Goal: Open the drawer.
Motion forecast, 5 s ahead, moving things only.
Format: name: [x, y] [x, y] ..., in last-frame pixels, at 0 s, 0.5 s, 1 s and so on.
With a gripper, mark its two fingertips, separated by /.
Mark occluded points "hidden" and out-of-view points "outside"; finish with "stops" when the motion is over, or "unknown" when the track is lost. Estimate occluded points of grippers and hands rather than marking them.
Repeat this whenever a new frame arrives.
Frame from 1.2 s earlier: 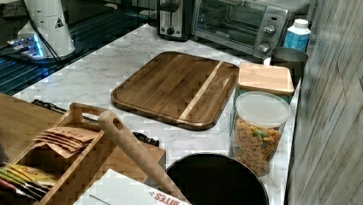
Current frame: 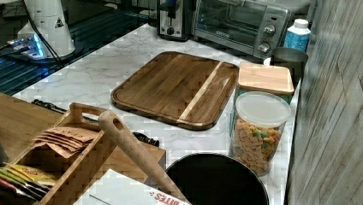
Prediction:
wooden drawer with black handle: [52, 160] [52, 160] [52, 160] [52, 160] [52, 160] [52, 160] [52, 160] [52, 160] [55, 157] [63, 149] [70, 142]
black robot gripper: outside [148, 37]/[172, 31] [120, 51]/[151, 42] [107, 74]/[139, 63] [94, 97]/[127, 84] [84, 110]/[120, 97] [76, 116]/[116, 105] [69, 123]/[113, 113] [77, 125]/[121, 116] [90, 118]/[129, 107] [103, 112]/[136, 99]

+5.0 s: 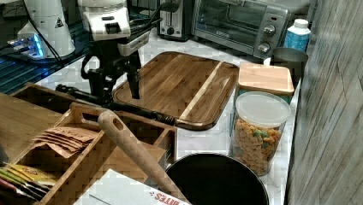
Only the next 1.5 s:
wooden drawer with black handle: [70, 142] [84, 130] [97, 118] [108, 109]
black robot gripper: [103, 112]/[136, 99] [116, 102]/[146, 90] [129, 92]/[157, 82] [139, 84]/[165, 76]

